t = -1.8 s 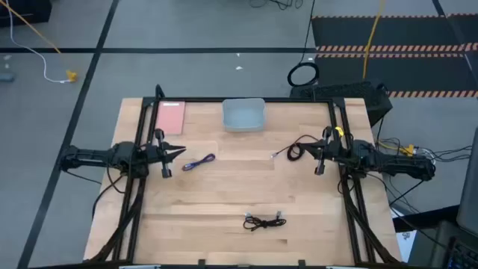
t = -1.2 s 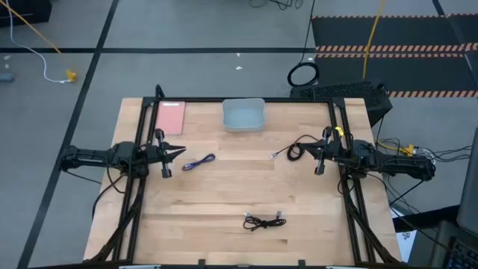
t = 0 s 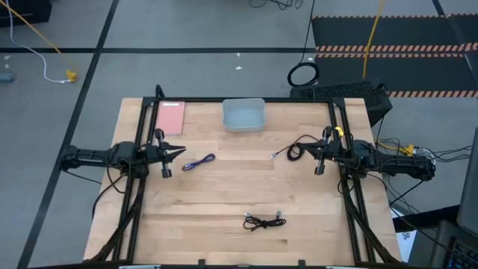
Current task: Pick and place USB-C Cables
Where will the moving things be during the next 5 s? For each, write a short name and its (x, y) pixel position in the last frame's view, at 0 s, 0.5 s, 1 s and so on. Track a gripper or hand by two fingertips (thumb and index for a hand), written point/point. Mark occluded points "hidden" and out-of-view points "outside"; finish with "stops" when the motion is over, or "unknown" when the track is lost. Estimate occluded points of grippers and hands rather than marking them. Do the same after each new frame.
robot's left gripper: (186, 148)/(186, 150) (186, 148)/(186, 150) (186, 148)/(186, 150) (186, 148)/(186, 150) (186, 148)/(186, 150) (186, 148)/(186, 150) (180, 142)/(181, 144) (202, 157)/(202, 159) (212, 162)/(211, 164) stops
robot's right gripper: (301, 146)/(301, 146) (301, 145)/(301, 145) (309, 138)/(309, 138) (314, 121)/(314, 121) (294, 121)/(294, 121) (290, 125)/(290, 125) (288, 129)/(288, 129) (294, 139)/(294, 139) (294, 142)/(294, 141) (295, 145)/(294, 140) (295, 148)/(295, 142)

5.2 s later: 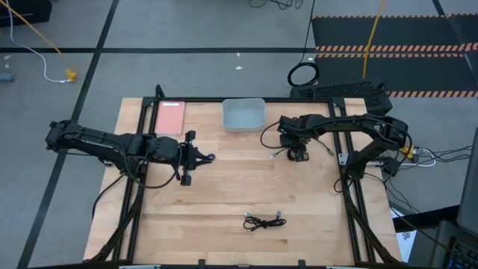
coiled black cable: (297, 149) (297, 149) (296, 150) (282, 140) (265, 122) (249, 103) (239, 94) (240, 102) (243, 109) (246, 113) (246, 116)
robot's right gripper: (294, 147)/(293, 141) (295, 149)/(294, 143) (293, 146)/(293, 144) (281, 134)/(281, 132) (259, 108)/(260, 106) (245, 85)/(246, 83) (238, 86)/(239, 84) (242, 93)/(242, 92) (246, 101)/(246, 99) (249, 106)/(249, 105) (249, 111)/(250, 109)

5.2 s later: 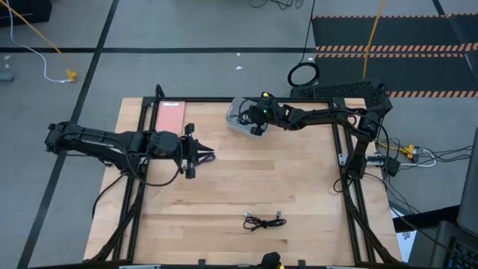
coiled black cable: (246, 117) (244, 118) (243, 118) (243, 118) (243, 118) (243, 118) (244, 118) (244, 119) (248, 120) (252, 122) (256, 123)
hand on the right: outside outside outside (259, 267)/(262, 262) (257, 266)/(259, 259) (255, 265)/(257, 257) (255, 265)/(256, 257) (255, 265)/(256, 258) (259, 267)/(262, 261) (264, 268)/(267, 263) (268, 267)/(274, 259)
robot's left gripper: (214, 150)/(214, 152) (214, 150)/(214, 152) (214, 148)/(214, 150) (213, 134)/(213, 136) (212, 125)/(212, 127) (218, 126)/(219, 127) (220, 124)/(220, 125) stops
robot's right gripper: (249, 112)/(251, 108) (249, 112)/(251, 106) (237, 109)/(239, 104) (236, 110)/(237, 106) (234, 114)/(234, 108) (236, 112)/(236, 109) (235, 113)/(236, 110) (237, 114)/(237, 112) (243, 113)/(243, 112) (248, 117)/(248, 117) (254, 119)/(254, 118)

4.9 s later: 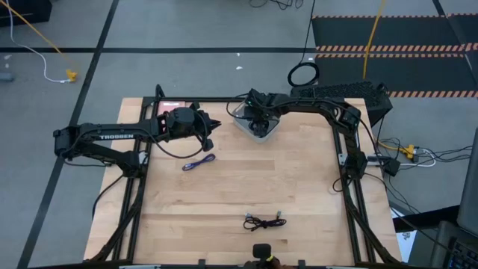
coiled black cable: (256, 123) (256, 123) (255, 122) (254, 121) (252, 120) (247, 118) (243, 117) (242, 117) stops
light blue plastic container: (255, 120) (255, 120) (254, 119) (252, 118) (249, 117) (244, 116) (239, 114) stops
robot's left gripper: (220, 122)/(220, 124) (220, 122)/(220, 124) (221, 125)/(221, 126) (221, 126)/(222, 128) (219, 125)/(220, 127) (219, 124)/(220, 125) (217, 129)/(218, 130) (218, 135)/(219, 136) (213, 148)/(213, 149) (206, 163)/(207, 167) (199, 174)/(203, 181)
robot's right gripper: (254, 119)/(254, 119) (253, 117)/(254, 110) (272, 124)/(274, 117) (277, 129)/(277, 128) (270, 118)/(270, 118) (261, 111)/(261, 111) (265, 123)/(265, 123) (255, 127)/(255, 127) (255, 123)/(255, 123) (261, 129)/(261, 129) (264, 139)/(264, 139)

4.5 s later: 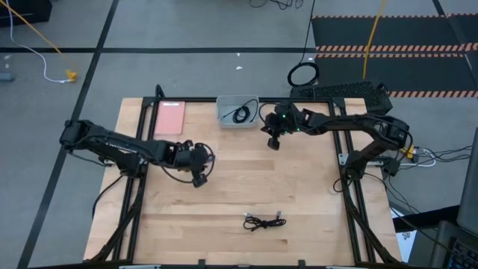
purple cable: (199, 162) (199, 162) (199, 162) (199, 162) (200, 162) (200, 162) (206, 158) (212, 152) (223, 129) (233, 108) (237, 107)
robot's left gripper: (206, 163)/(207, 167) (199, 174)/(203, 181) (193, 170)/(198, 180) (193, 159)/(198, 170) (192, 159)/(196, 169) (195, 163)/(197, 168) (201, 163)/(201, 164) (207, 157)/(207, 158) (218, 131)/(218, 133) (229, 103)/(229, 104) (235, 109)/(235, 110)
robot's right gripper: (261, 129)/(261, 129) (264, 139)/(264, 139) (262, 149)/(262, 149) (262, 150)/(262, 150) (262, 150)/(262, 150) (262, 150)/(262, 150) (259, 148)/(259, 148) (260, 149)/(260, 149) (260, 149)/(260, 149) (260, 148)/(260, 148) (265, 150)/(265, 150)

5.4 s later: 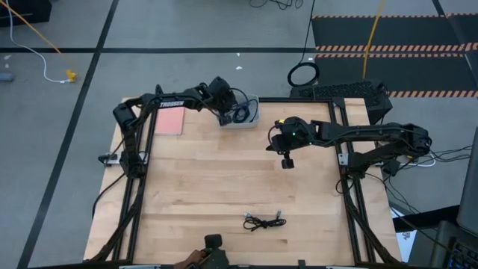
bundled black cable: (264, 222) (264, 222) (264, 222) (264, 222) (264, 222) (264, 222) (264, 222) (263, 220) (260, 209) (258, 181) (258, 145)
robot's left gripper: (231, 107)/(231, 108) (229, 104)/(230, 108) (228, 103)/(229, 109) (232, 155)/(232, 162) (235, 186)/(234, 193) (240, 192)/(240, 199) (241, 191)/(241, 198) (241, 187)/(241, 194) (235, 187)/(235, 194) (224, 182)/(224, 188) (218, 177)/(219, 183)
robot's right gripper: (267, 148)/(267, 148) (267, 148)/(267, 148) (268, 158)/(268, 158) (271, 198)/(271, 197) (273, 225)/(270, 214) (274, 230)/(271, 216) (272, 230)/(269, 219) (271, 226)/(270, 222) (266, 214)/(265, 212) (264, 187)/(264, 185) (266, 150)/(266, 148)

